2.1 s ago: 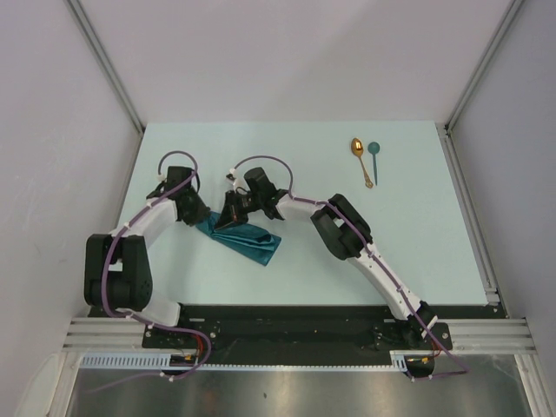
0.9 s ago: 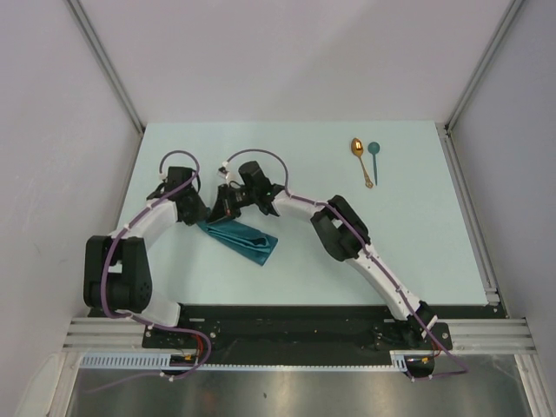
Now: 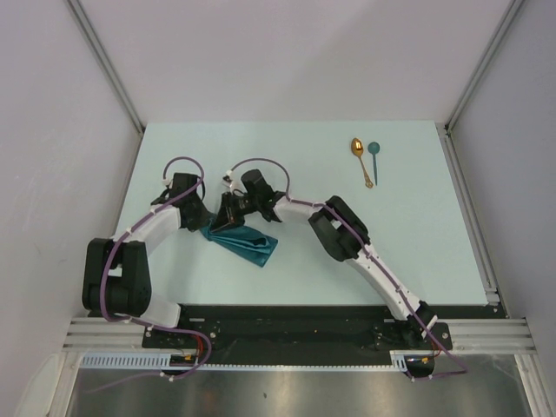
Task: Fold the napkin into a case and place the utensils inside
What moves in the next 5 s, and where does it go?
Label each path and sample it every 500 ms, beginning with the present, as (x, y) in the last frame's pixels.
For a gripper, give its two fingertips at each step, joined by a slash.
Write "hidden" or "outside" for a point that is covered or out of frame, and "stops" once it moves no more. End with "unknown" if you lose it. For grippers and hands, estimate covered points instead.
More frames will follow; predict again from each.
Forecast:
robot's right gripper: (212, 230)/(213, 230) (217, 221)/(218, 222) (210, 224)/(210, 224) (204, 230)/(204, 230) (215, 225)/(215, 225) (200, 230)/(201, 230) (207, 231)/(208, 231) (214, 228)/(215, 228) (204, 221)/(205, 222) (206, 232)/(207, 232) (199, 232)/(199, 232)

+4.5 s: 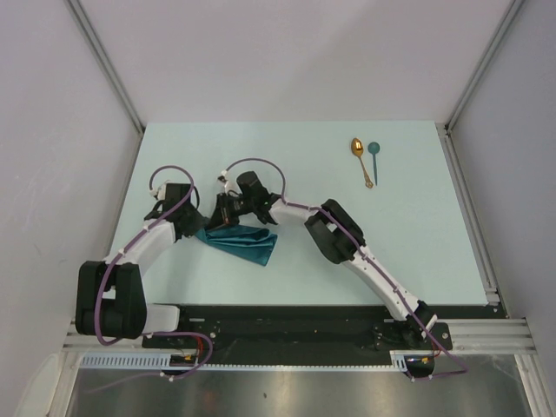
robot's left gripper: (201, 225)/(201, 225) (202, 224)/(202, 224) (203, 222)/(203, 222) (193, 221)/(203, 214) (217, 253)/(218, 252) (234, 257)/(235, 257) (236, 243)/(237, 242) (215, 243)/(221, 238) (208, 217)/(213, 212) (209, 199)/(213, 197) (213, 207)/(217, 206)
robot's right gripper: (206, 231)/(207, 231) (198, 232)/(199, 232) (207, 229)/(209, 229) (225, 212)/(227, 213) (252, 228)/(254, 228) (254, 234)/(257, 235) (254, 251)/(256, 251) (249, 247)/(253, 247) (242, 215)/(248, 214) (229, 209)/(230, 209) (224, 205)/(224, 205)

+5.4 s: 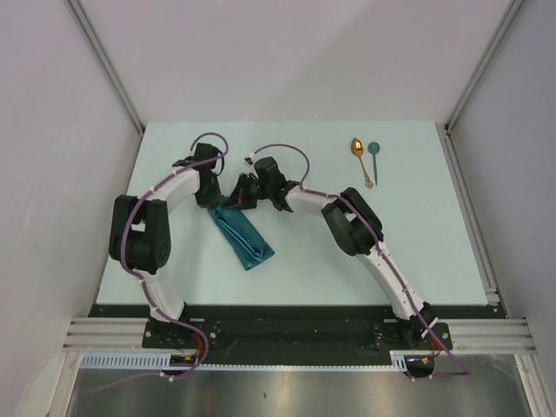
robot's left gripper: (214, 207)/(214, 207) (216, 206)/(216, 206) (216, 207)/(216, 207) (215, 207)/(215, 207) (215, 209)/(215, 209) (216, 209)/(216, 209) (217, 211)/(217, 211) (218, 208)/(218, 208) (219, 206)/(219, 206) (215, 205)/(224, 202) (226, 235)/(229, 233)
robot's right gripper: (224, 207)/(224, 207) (218, 207)/(218, 207) (223, 210)/(223, 210) (226, 217)/(226, 217) (219, 217)/(219, 217) (217, 222)/(217, 222) (211, 215)/(211, 215) (224, 218)/(224, 218) (229, 213)/(229, 213) (230, 230)/(231, 230) (247, 222)/(257, 219)

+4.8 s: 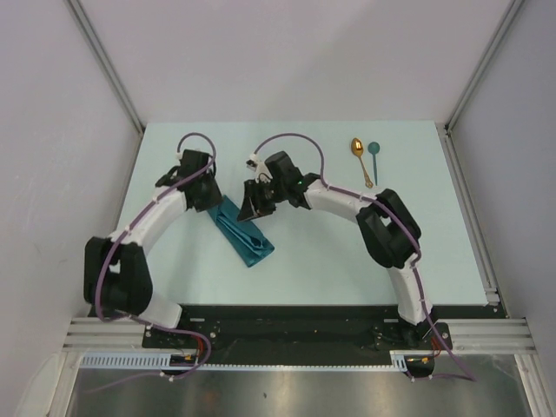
teal cloth napkin: (242, 232) (242, 232) (242, 232) (242, 232) (242, 232) (242, 232) (240, 234) (234, 238) (234, 240) (233, 243) (232, 247)
robot's left gripper: (213, 206)/(221, 203) (239, 247)/(241, 245) (226, 242)/(227, 241) (232, 240)/(232, 239) (234, 240)/(235, 240) (234, 240)/(235, 240) (233, 240)/(233, 240) (223, 239)/(223, 239) (222, 251)/(222, 251) (225, 252)/(225, 252) (210, 246)/(214, 242)
robot's right gripper: (239, 220)/(244, 220) (256, 233)/(267, 228) (248, 251)/(256, 238) (248, 245)/(252, 239) (250, 250)/(255, 242) (253, 246)/(255, 243) (250, 246)/(250, 246) (239, 254)/(239, 254) (239, 257)/(239, 257) (228, 263)/(228, 263) (227, 266)/(232, 264)

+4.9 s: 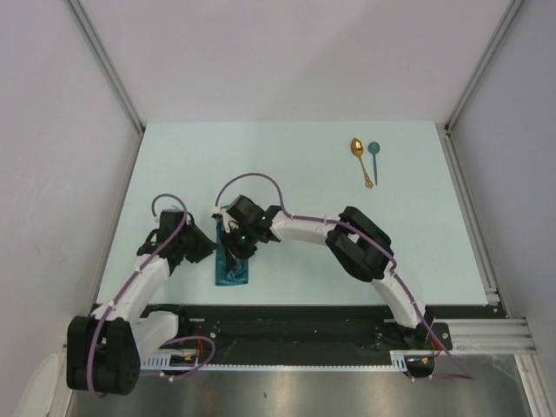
teal cloth napkin: (232, 247) (232, 247) (241, 244) (246, 242) stops
robot's left gripper: (212, 250)/(216, 246) (210, 255)/(215, 250) (224, 260)/(226, 258) (230, 257)/(236, 252) (231, 239)/(235, 235) (239, 237)/(240, 236) (228, 216)/(231, 213) (224, 212)/(229, 209) (223, 211)/(227, 209) (224, 216)/(228, 214) (224, 218)/(230, 215)
robot's right gripper: (228, 269)/(232, 267) (222, 242)/(231, 239) (250, 251)/(259, 248) (260, 242)/(268, 240) (256, 254)/(264, 250) (259, 255)/(259, 255) (250, 260)/(250, 260) (245, 248)/(252, 247) (236, 212)/(236, 212) stops

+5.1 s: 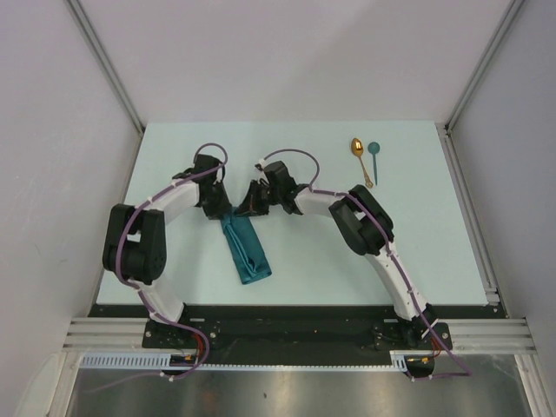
teal cloth napkin: (245, 245) (245, 245) (245, 245) (248, 245) (248, 245) (247, 245) (247, 245) (247, 245) (248, 246) (231, 255) (235, 247)
robot's left gripper: (225, 217)/(231, 215) (227, 218)/(227, 217) (231, 215)/(231, 215) (234, 215)/(234, 215) (230, 213)/(237, 210) (191, 205)/(199, 199) (198, 219)/(206, 214) (198, 221)/(206, 216) (196, 225)/(204, 220) (186, 219)/(194, 213) (196, 217)/(203, 213)
robot's right gripper: (236, 214)/(236, 214) (235, 218)/(235, 218) (229, 216)/(229, 216) (237, 219)/(237, 219) (241, 214)/(245, 215) (233, 241)/(248, 234) (234, 255)/(251, 243) (233, 255)/(249, 244) (241, 250)/(245, 247) (231, 252)/(231, 252) (236, 250)/(236, 250)

